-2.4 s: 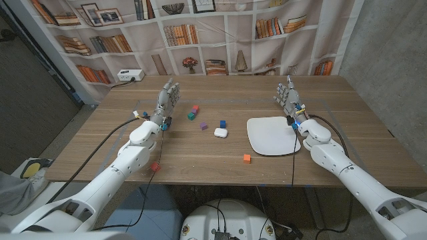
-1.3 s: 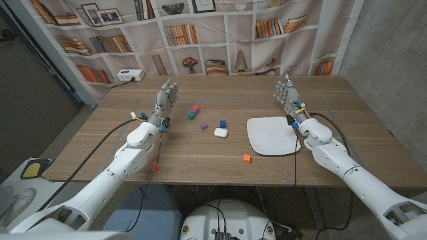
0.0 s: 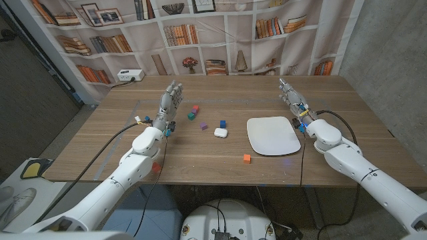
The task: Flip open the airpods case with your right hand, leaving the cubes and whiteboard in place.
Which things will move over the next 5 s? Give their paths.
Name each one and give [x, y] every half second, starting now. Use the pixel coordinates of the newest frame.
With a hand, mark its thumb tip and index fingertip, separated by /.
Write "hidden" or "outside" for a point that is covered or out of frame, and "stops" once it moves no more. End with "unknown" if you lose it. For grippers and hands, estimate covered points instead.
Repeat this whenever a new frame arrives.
right hand: [280, 79]/[281, 83] [276, 81]/[280, 82] [270, 84]/[277, 81] [267, 86]/[276, 80] [265, 88]/[276, 78] [265, 89]/[276, 77] [263, 91]/[274, 79] [261, 94]/[272, 79] [259, 97]/[270, 80] [257, 99]/[269, 81] [253, 102]/[266, 82]

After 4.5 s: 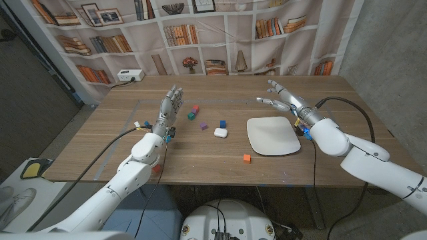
left hand: [175, 85]/[181, 89] [174, 86]/[180, 89] [173, 87]/[179, 91] [172, 88]/[178, 91] [171, 87]/[178, 90] [171, 87]/[177, 90] [170, 87]/[177, 90] [170, 88]/[177, 91] [168, 88]/[177, 91] stops
right hand: [257, 99]/[269, 81] [253, 102]/[266, 82] [249, 104]/[261, 83] [244, 106]/[256, 85] [239, 109]/[250, 87] [235, 111]/[244, 89] [232, 113]/[242, 89] [227, 116]/[236, 90] [222, 120]/[230, 93] [218, 123]/[225, 95] [216, 124]/[221, 96]

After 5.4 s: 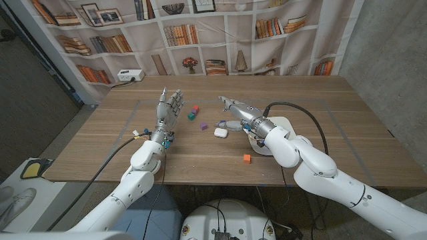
right hand: [215, 125]/[219, 97] [213, 126]/[217, 99] [211, 127]/[216, 100] [211, 128]/[216, 101] [210, 129]/[217, 101] [209, 129]/[217, 102] [209, 130]/[216, 102] [210, 131]/[216, 104] [210, 132]/[216, 105] [212, 133]/[217, 107] [214, 134]/[218, 108]

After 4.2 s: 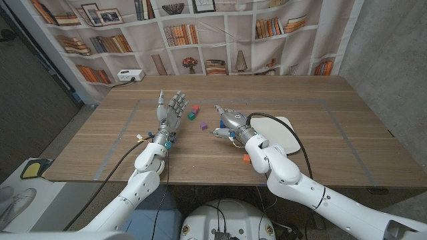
right hand: [210, 133]/[216, 106] [212, 133]/[217, 107] [215, 134]/[218, 109] [216, 135]/[219, 110] [218, 137]/[220, 111] stops

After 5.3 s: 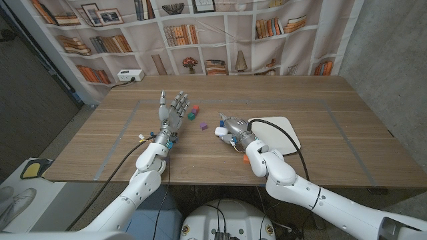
white airpods case: [222, 132] [222, 126] [223, 118] [226, 109] [226, 100] [225, 91] [225, 85] [225, 83] [223, 84] stops
left hand: [163, 90]/[182, 91] [163, 89]/[182, 91] [166, 87]/[183, 89] [171, 85]/[187, 87] [177, 82]/[192, 87] [183, 79]/[195, 84] [189, 76]/[198, 82] [192, 76]/[202, 80] [195, 77]/[204, 82] [198, 78]/[207, 84] [200, 77]/[210, 84]
right hand: [221, 136]/[220, 113] [222, 130]/[221, 106] [224, 123]/[223, 99] [226, 115]/[226, 89] [227, 106]/[226, 78] [226, 98]/[225, 69] [226, 92]/[223, 62] [225, 90]/[223, 59] [224, 91]/[221, 60] [222, 92]/[218, 61] [222, 93]/[217, 62]

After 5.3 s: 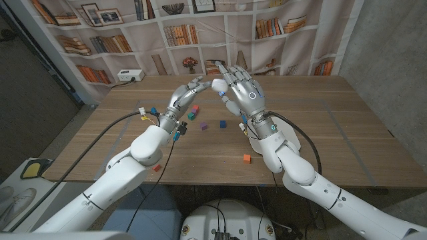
left hand: [202, 77]/[211, 83] [204, 77]/[213, 83] [208, 77]/[216, 84] [211, 77]/[219, 85] [214, 78]/[221, 85] [215, 78]/[221, 85] [215, 79]/[221, 86] [216, 79]/[222, 87] [216, 79]/[221, 88] stops

